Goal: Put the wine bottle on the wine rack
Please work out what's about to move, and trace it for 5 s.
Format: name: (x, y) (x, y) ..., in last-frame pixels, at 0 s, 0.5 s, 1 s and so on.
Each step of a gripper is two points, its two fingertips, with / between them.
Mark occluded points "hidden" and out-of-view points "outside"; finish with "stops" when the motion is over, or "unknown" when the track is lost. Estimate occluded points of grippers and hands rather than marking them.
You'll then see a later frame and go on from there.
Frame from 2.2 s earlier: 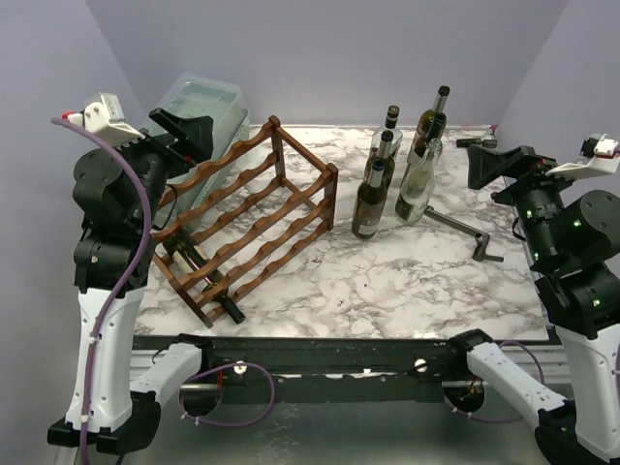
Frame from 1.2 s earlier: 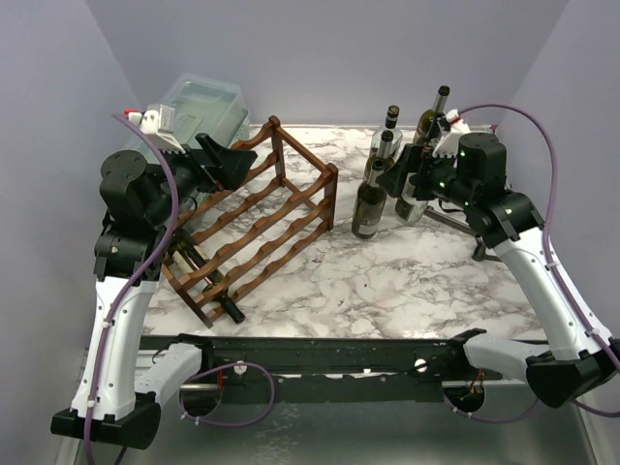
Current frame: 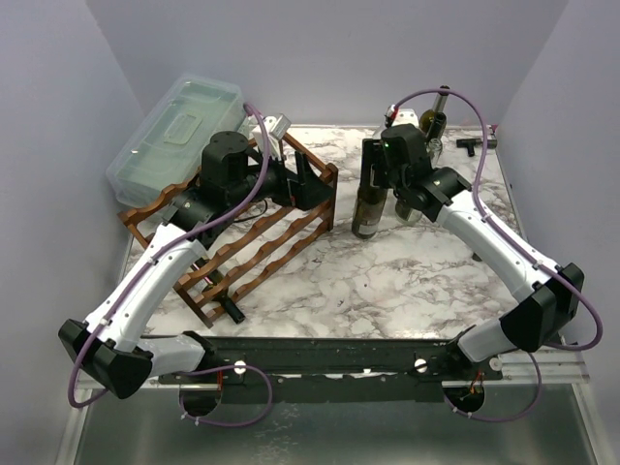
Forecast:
green wine bottle with dark label: (369, 202) (371, 205) (380, 218) (380, 227) (373, 231) (366, 235) (355, 235) (348, 234) (337, 233) (326, 245) (319, 257)
robot's left gripper: (307, 181)/(334, 189) (318, 187)/(345, 197) (332, 200)/(359, 216) (341, 209)/(371, 232) (343, 222)/(372, 248) (341, 226)/(369, 250) (333, 222)/(363, 247) (331, 223)/(355, 245) (323, 221)/(342, 247) (315, 226)/(323, 256) (312, 237)/(315, 267)
robot's right gripper: (364, 170)/(394, 169) (374, 174)/(384, 174) (392, 192)/(403, 193) (397, 201)/(407, 204) (391, 202)/(401, 205) (386, 202)/(395, 204) (375, 202)/(383, 205) (373, 201)/(381, 204) (370, 214)/(379, 215) (371, 220)/(398, 218) (362, 266)/(384, 258)

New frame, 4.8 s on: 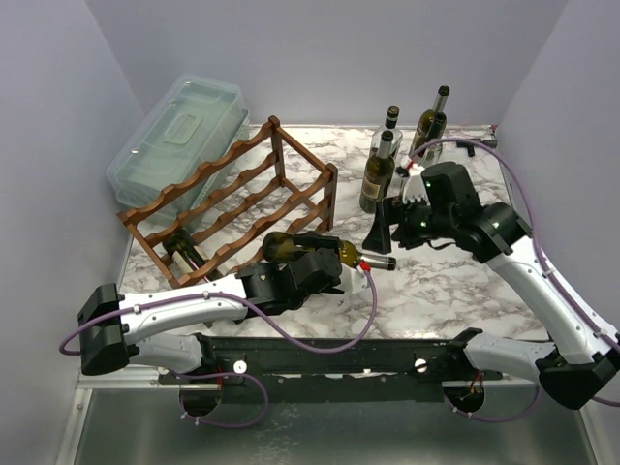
green wine bottle with dark label: (321, 253) (318, 263) (320, 270) (331, 270) (347, 271) (333, 280) (319, 288) (303, 299) (292, 292) (275, 285) (259, 274)
robot's left gripper: (313, 234)/(317, 263) (314, 245)/(316, 274) (317, 255)/(316, 284) (320, 251)/(323, 288) (317, 244)/(327, 285) (296, 193)/(328, 235) (241, 152)/(284, 169) (251, 170)/(288, 183) (245, 176)/(282, 188) (239, 173)/(277, 184) (237, 173)/(276, 183)
robot's right gripper: (364, 245)/(391, 238) (361, 282)/(375, 276) (361, 299)/(365, 297) (371, 298)/(376, 296) (381, 298)/(388, 297) (373, 303)/(379, 302) (357, 315)/(361, 315) (338, 326)/(342, 326) (322, 317)/(326, 317) (305, 316)/(309, 316) (283, 309)/(286, 308)

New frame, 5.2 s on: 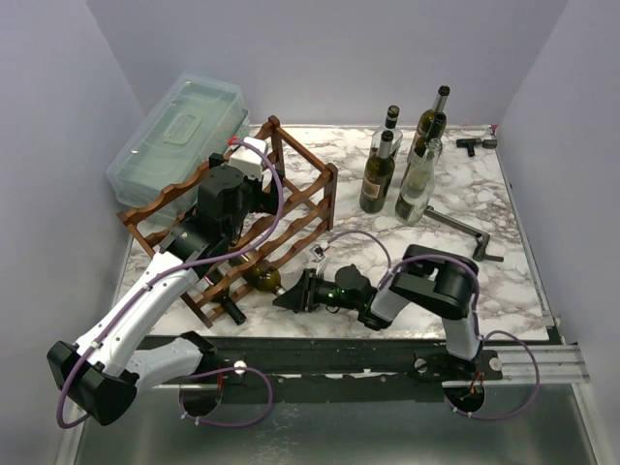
green wine bottle with dark label: (253, 268) (244, 262) (240, 258) (238, 255) (236, 253) stops
robot's right gripper: (274, 302)/(277, 300) (260, 289)/(263, 288) (257, 290)/(261, 289) (255, 288)/(259, 287) (251, 285)/(255, 285) (244, 285)/(257, 282) (259, 292)/(273, 288) (275, 290)/(289, 285) (342, 224)/(364, 223) (386, 167)/(415, 171) (380, 139)/(413, 144)

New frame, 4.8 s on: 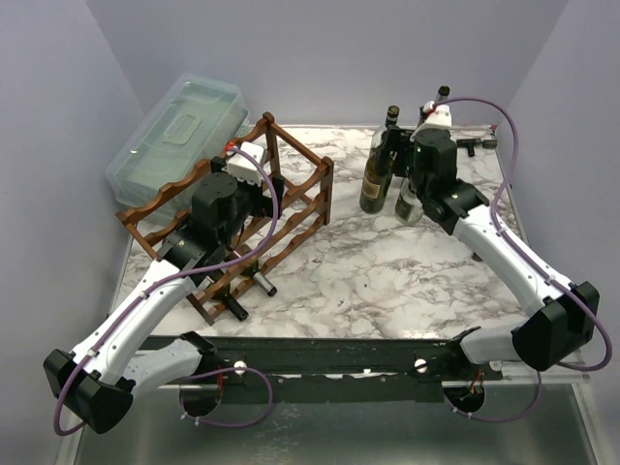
green wine bottle with tan label: (378, 176) (378, 176) (378, 176) (382, 189) (375, 228) (353, 251) (345, 246) (348, 240) (342, 243) (335, 256) (330, 273)
robot's left gripper: (244, 174)/(282, 185) (244, 174)/(282, 185) (244, 174)/(282, 185) (246, 174)/(284, 187) (273, 180)/(306, 196) (323, 205)/(345, 236) (335, 230)/(356, 261) (334, 230)/(351, 256) (321, 228)/(336, 256) (316, 252)/(320, 283) (319, 260)/(319, 292)
robot's right gripper: (380, 148)/(412, 152) (376, 135)/(404, 137) (379, 144)/(395, 144) (382, 154)/(393, 154) (389, 192)/(398, 192) (375, 214)/(382, 216) (378, 207)/(384, 210) (382, 206)/(387, 209) (379, 211)/(394, 216) (368, 252)/(392, 244) (364, 281)/(385, 269)

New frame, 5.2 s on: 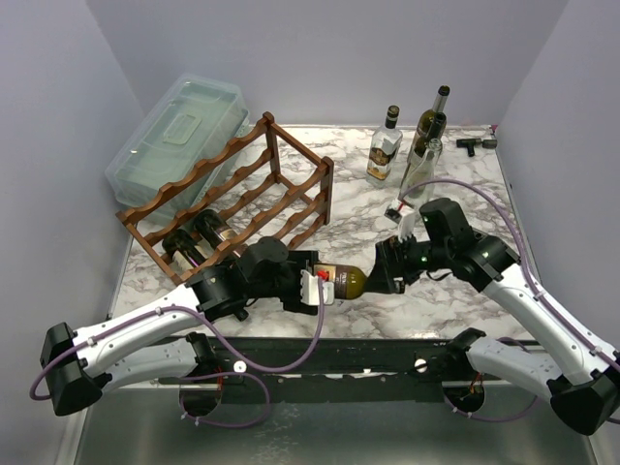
green wine bottle with tan label: (328, 280) (329, 289) (334, 289) (338, 283) (328, 273) (319, 265) (313, 262) (297, 255) (277, 243) (265, 232) (260, 227)
robot's left gripper: (320, 263)/(319, 295) (321, 270)/(318, 303) (322, 268)/(319, 307) (323, 242)/(330, 285) (261, 182)/(297, 208) (237, 176)/(278, 195) stops
robot's right gripper: (364, 288)/(382, 276) (361, 311)/(369, 299) (364, 311)/(367, 305) (369, 306)/(375, 303) (352, 295)/(358, 292) (341, 290)/(347, 287) (334, 288)/(339, 286) (317, 280)/(322, 277) (295, 264)/(300, 261) (282, 248)/(287, 245) (276, 253)/(281, 250)

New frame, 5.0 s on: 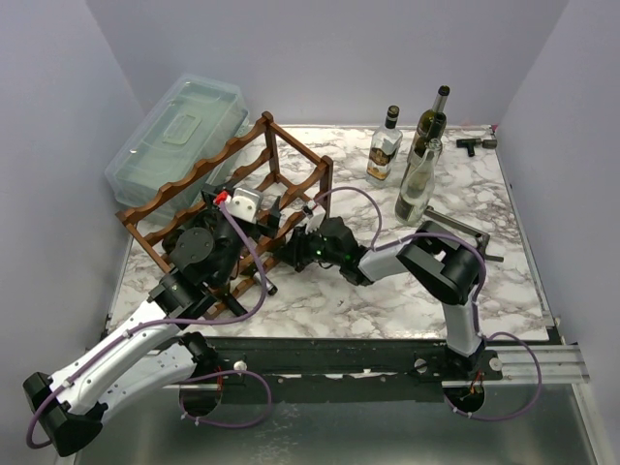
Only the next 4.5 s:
green wine bottle with tan label: (260, 227) (257, 223) (253, 218) (250, 215) (248, 213) (250, 214) (253, 214) (257, 217) (262, 220) (263, 221)
robot's left gripper: (238, 178)/(279, 195) (237, 178)/(278, 195) (236, 178)/(278, 194) (236, 178)/(278, 194) (238, 177)/(279, 193) (249, 170)/(285, 181) (275, 182)/(302, 193) (289, 190)/(305, 199) (294, 195)/(309, 205) (292, 196)/(309, 208)
robot's right gripper: (276, 253)/(281, 250) (272, 246)/(278, 245) (268, 246)/(274, 244) (263, 243)/(279, 237) (273, 243)/(295, 235) (280, 251)/(300, 244) (287, 254)/(302, 249) (290, 257)/(303, 252) (294, 254)/(301, 252) (290, 249)/(303, 245)

